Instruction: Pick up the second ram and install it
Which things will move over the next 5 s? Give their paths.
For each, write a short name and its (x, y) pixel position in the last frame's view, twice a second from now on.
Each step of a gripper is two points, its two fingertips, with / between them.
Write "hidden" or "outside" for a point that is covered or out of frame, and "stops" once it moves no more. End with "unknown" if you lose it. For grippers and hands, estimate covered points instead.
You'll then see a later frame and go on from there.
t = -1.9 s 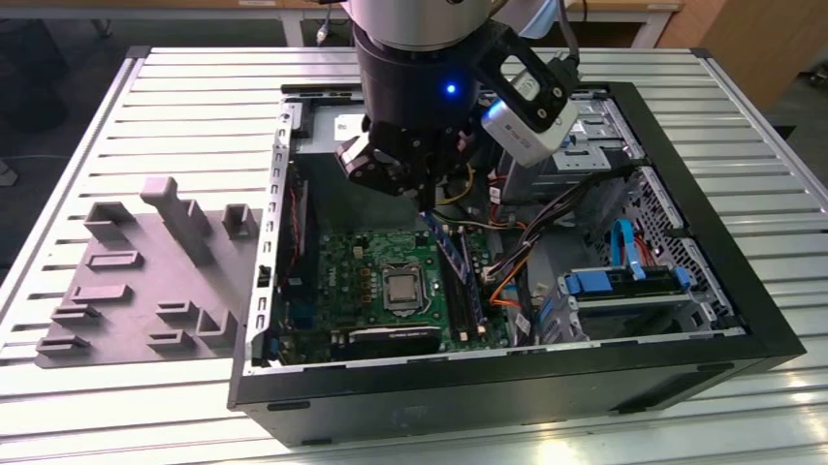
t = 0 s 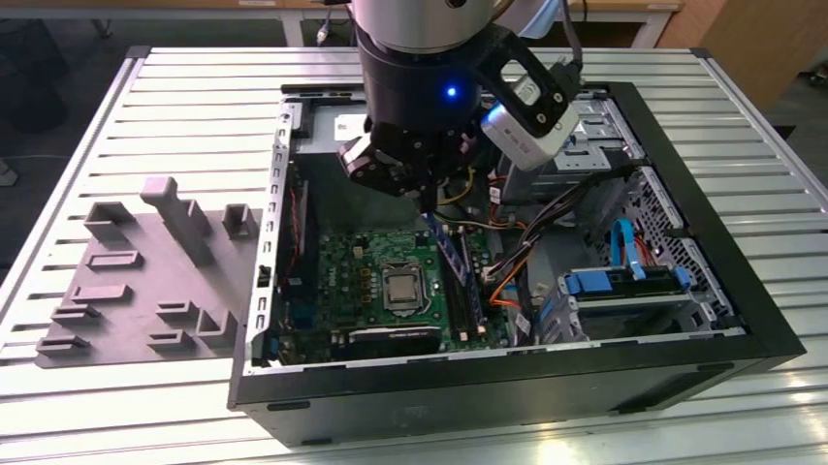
gripper: (427, 206)/(425, 206) (427, 206)/(426, 207) (428, 207)/(427, 208) (429, 208)/(428, 209) (430, 209)/(429, 210) (431, 211)/(430, 211) (431, 211)/(430, 212) (432, 211)/(430, 212) (436, 212)/(434, 212) (439, 214)/(438, 214) (443, 217)/(442, 217)

